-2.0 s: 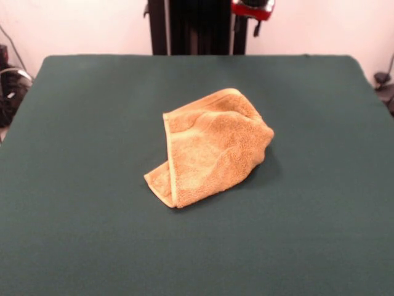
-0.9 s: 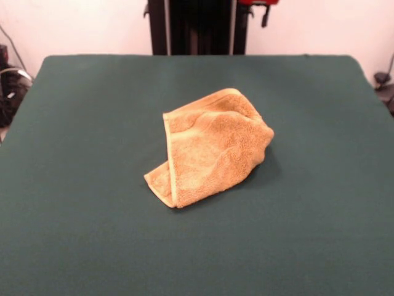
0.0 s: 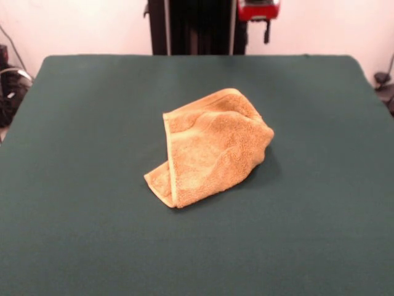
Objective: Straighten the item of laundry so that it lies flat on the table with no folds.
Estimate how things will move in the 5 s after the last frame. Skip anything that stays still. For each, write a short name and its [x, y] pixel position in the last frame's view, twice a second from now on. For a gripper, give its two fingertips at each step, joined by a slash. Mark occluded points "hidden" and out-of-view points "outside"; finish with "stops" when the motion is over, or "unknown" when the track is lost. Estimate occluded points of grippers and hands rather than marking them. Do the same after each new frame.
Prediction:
gripper: [264, 40]/[249, 40] [259, 72]/[244, 72] [255, 88]/[240, 89] [256, 90]/[241, 92] [254, 63]/[239, 64] [254, 40]/[238, 41] [261, 30]/[245, 31] [282, 19]/[266, 23] [294, 11]/[277, 16] [294, 7]/[277, 12] outside

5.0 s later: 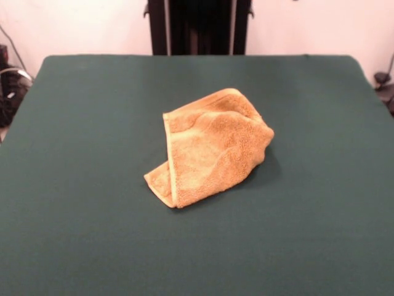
gripper: outside [282, 9]/[265, 11] [261, 29]/[245, 28] [253, 48]/[238, 47] [261, 67]/[247, 67] [264, 66]/[250, 65] [267, 63]/[252, 63] [271, 53]/[255, 53] [281, 41]/[263, 42] [281, 42]/[262, 42] [295, 51]/[275, 52]

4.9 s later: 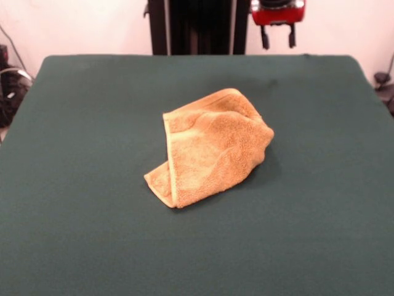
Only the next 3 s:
gripper: [292, 47]/[272, 48] [297, 61]/[278, 62] [314, 44]/[295, 45] [315, 42]/[296, 43] [296, 74]/[278, 73] [295, 74]/[277, 73] [291, 72]/[273, 72]

